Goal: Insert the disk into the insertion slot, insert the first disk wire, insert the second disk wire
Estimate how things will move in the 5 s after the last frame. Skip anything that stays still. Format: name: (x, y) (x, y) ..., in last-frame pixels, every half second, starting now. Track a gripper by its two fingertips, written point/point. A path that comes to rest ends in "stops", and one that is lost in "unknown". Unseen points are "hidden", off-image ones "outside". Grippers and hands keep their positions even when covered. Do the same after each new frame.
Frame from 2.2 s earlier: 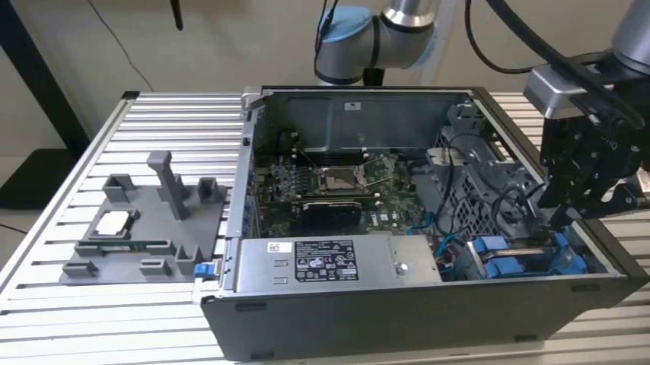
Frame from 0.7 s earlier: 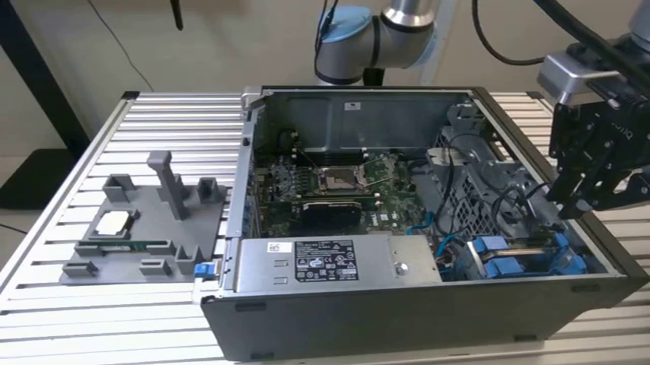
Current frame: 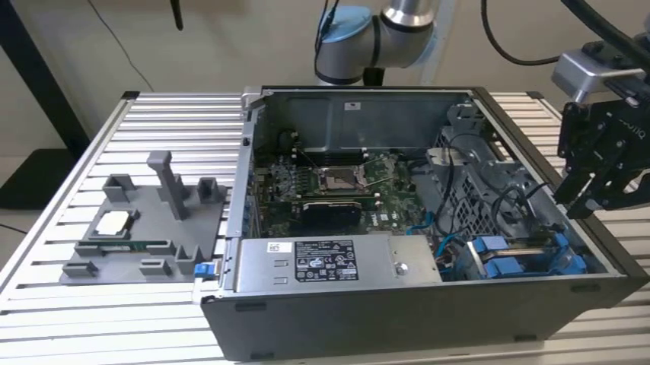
gripper: (566, 199)/(579, 215) (566, 196)/(579, 212) (569, 195)/(582, 211) (567, 191)/(579, 208) (563, 190)/(574, 207) (559, 185)/(569, 201) (561, 185)/(571, 201) (563, 190)/(569, 199) stops

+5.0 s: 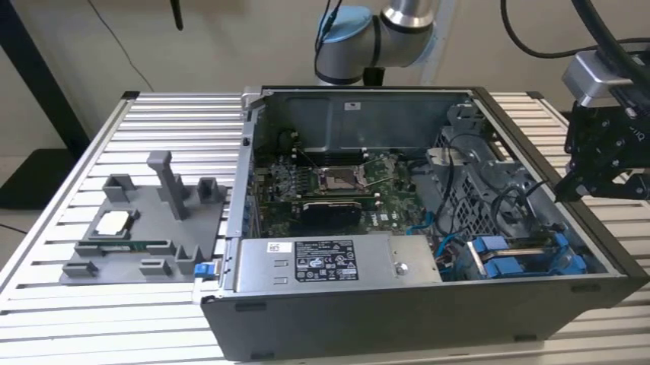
black disk cable: (512, 202) (511, 202) (508, 202) (503, 203) (497, 204) (491, 205) (489, 207) (486, 210) (484, 212) stops
gripper: (565, 193)/(568, 197) (565, 193)/(568, 197) (559, 195)/(561, 199) (548, 196)/(550, 200) (539, 195)/(541, 200) (527, 196)/(529, 200) (524, 203)/(526, 208) (522, 213)/(524, 218) (518, 219)/(520, 224) (519, 222)/(521, 226) (518, 227)/(520, 232)

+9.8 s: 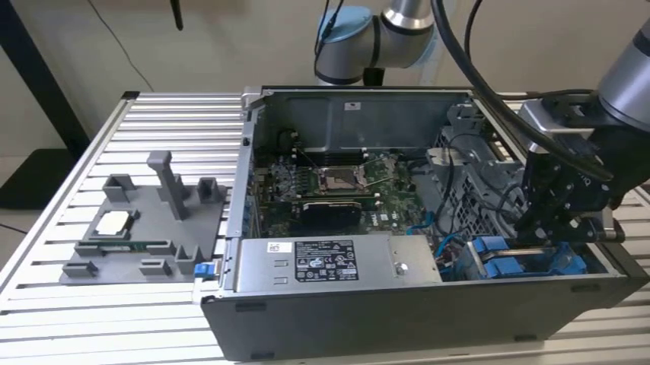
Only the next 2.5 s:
gripper: (525, 230)/(530, 240) (528, 226)/(533, 236) (531, 218)/(537, 228) (535, 214)/(541, 224) (544, 201)/(551, 212) (548, 196)/(554, 207)

